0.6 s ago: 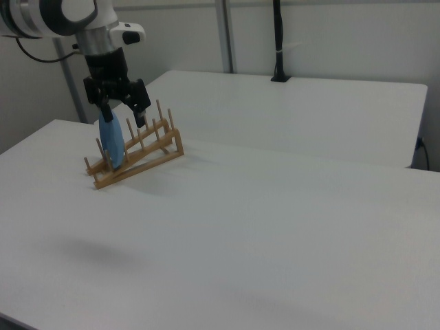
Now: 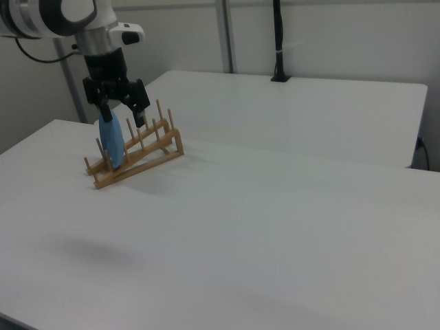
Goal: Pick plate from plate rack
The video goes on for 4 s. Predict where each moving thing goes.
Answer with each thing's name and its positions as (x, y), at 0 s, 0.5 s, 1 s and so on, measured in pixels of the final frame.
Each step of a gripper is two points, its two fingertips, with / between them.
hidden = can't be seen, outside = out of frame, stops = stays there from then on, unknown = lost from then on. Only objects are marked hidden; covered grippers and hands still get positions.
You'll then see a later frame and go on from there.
blue plate: (111, 139) (111, 139) (111, 139) (112, 135) (114, 119) (117, 104) (126, 157) (134, 210) (139, 239)
gripper: (140, 125)/(111, 121) (127, 115)/(100, 115) (121, 124)/(106, 127) (121, 131)/(113, 133) (119, 126)/(117, 127) (132, 98)/(131, 98) (158, 151)/(157, 151) (173, 223)/(171, 223) (187, 203)/(166, 204)

